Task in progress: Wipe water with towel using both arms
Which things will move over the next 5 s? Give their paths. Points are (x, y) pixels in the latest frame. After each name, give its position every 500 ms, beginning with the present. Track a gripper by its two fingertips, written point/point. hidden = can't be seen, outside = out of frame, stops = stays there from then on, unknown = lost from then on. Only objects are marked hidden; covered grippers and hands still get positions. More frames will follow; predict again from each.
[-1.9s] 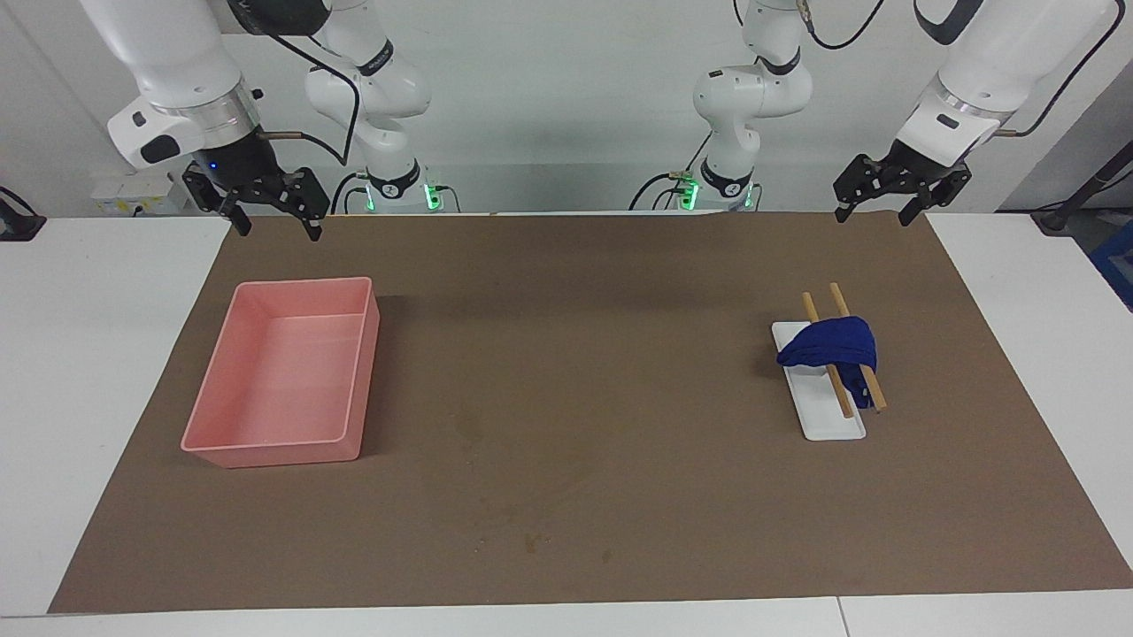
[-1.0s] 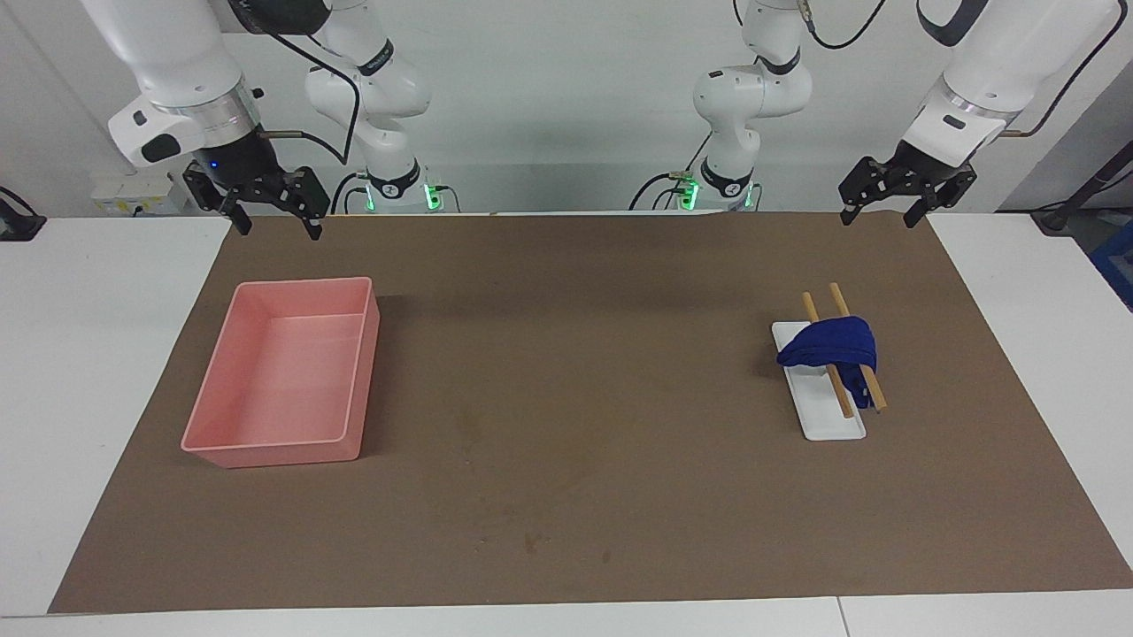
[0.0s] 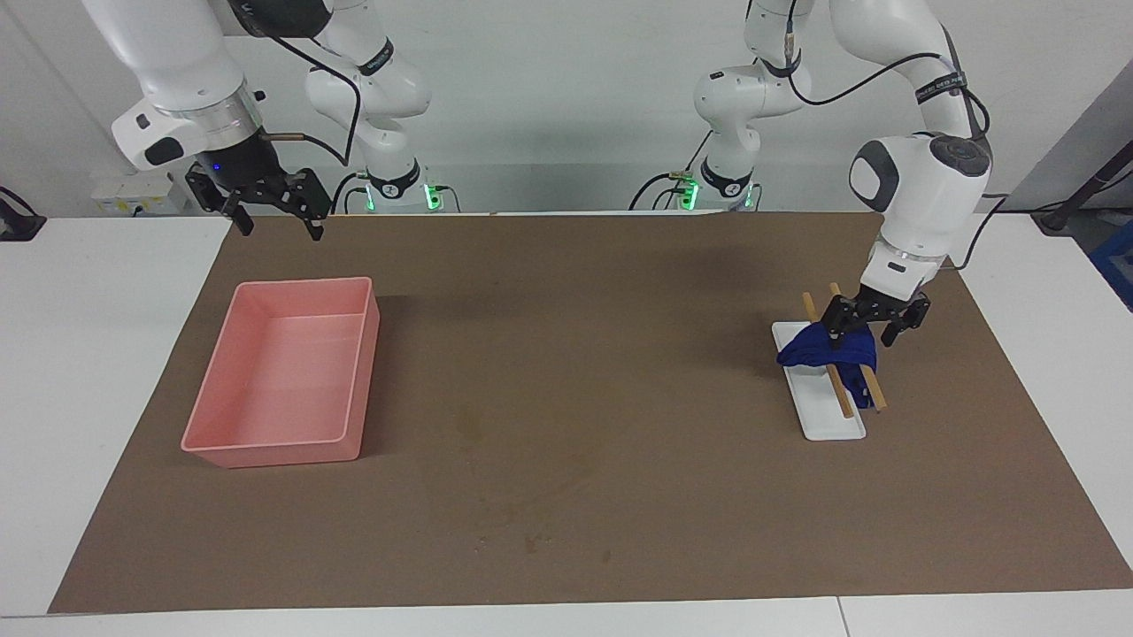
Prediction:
blue towel: (834, 349) (835, 350) (837, 350) (840, 349) (829, 317) (796, 301) (717, 295) (650, 280) (616, 264) stops
robot's left gripper: (843, 349)/(893, 345) (852, 352)/(880, 350) (860, 352)/(879, 351) (870, 346)/(878, 346) (860, 311)/(867, 308) (771, 279)/(773, 273) (714, 271)/(710, 264) (657, 253)/(653, 245) (637, 240)/(633, 232) stops
robot's right gripper: (253, 231)/(318, 236) (254, 231)/(318, 236) (254, 229)/(319, 234) (255, 230)/(319, 234) (255, 229)/(320, 234) (316, 225)/(379, 232) (431, 227)/(488, 220) (527, 230)/(570, 240) (578, 238)/(603, 260) (594, 235)/(613, 262) (600, 251)/(607, 261)

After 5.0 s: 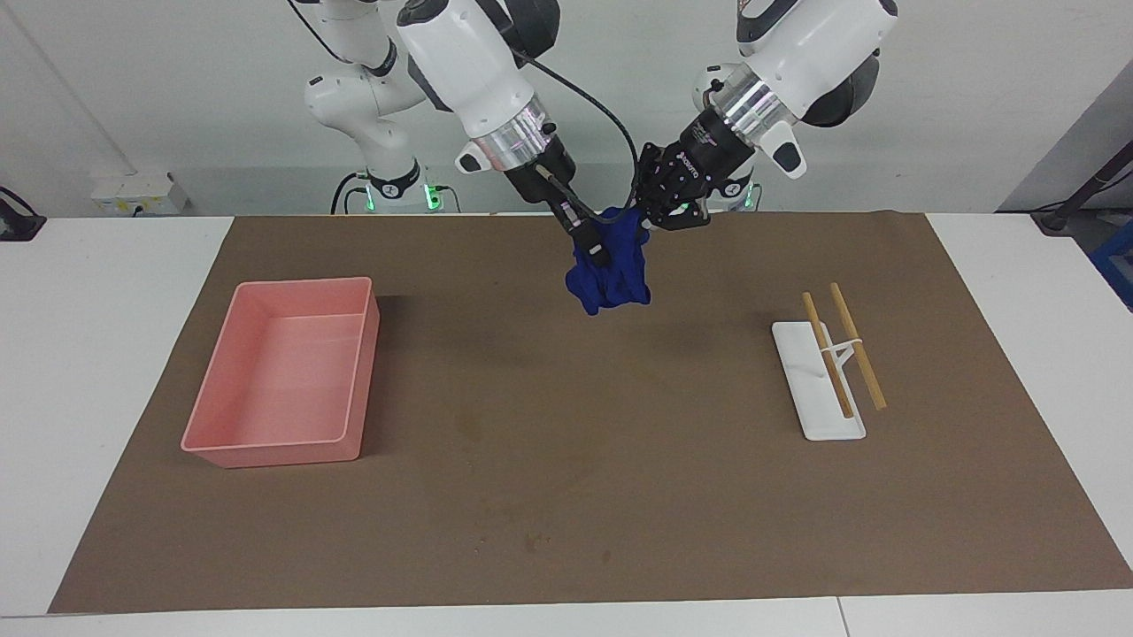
blue towel: (609, 264) (607, 262) (545, 306) (507, 395) (493, 446) (469, 414) (446, 373) (425, 320) (373, 288) (317, 304) (318, 322)
robot's left gripper: (631, 237)/(626, 229) (632, 238)/(623, 224) (676, 261)/(653, 222) (740, 275)/(756, 251) (797, 254)/(849, 244) (822, 248)/(882, 247) (825, 236)/(885, 236) (832, 233)/(890, 233) stops
robot's right gripper: (600, 251)/(607, 261) (597, 256)/(601, 261) (542, 290)/(547, 293) (491, 394)/(499, 396) (482, 452)/(490, 453) (473, 411)/(481, 413) (442, 360)/(449, 364) (430, 299)/(437, 302) (360, 276)/(367, 279) (294, 303)/(301, 305) (287, 309)/(317, 315)

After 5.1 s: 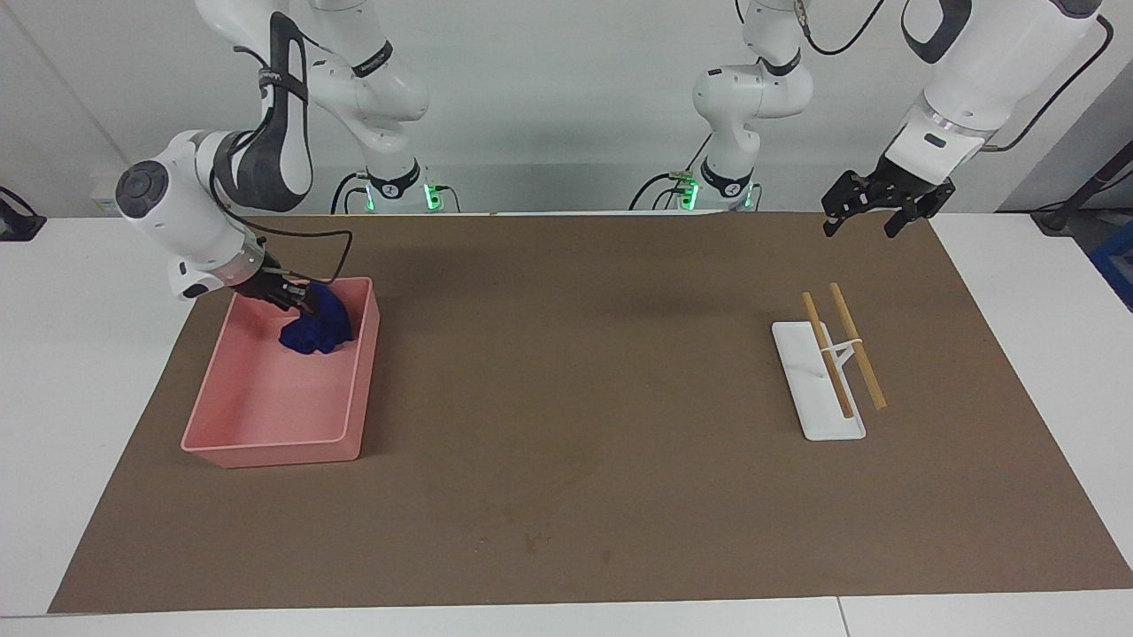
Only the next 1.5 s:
robot's right gripper: (281, 307)/(317, 315) (225, 271)/(283, 279) (230, 227)/(296, 232) (248, 221)/(314, 225)

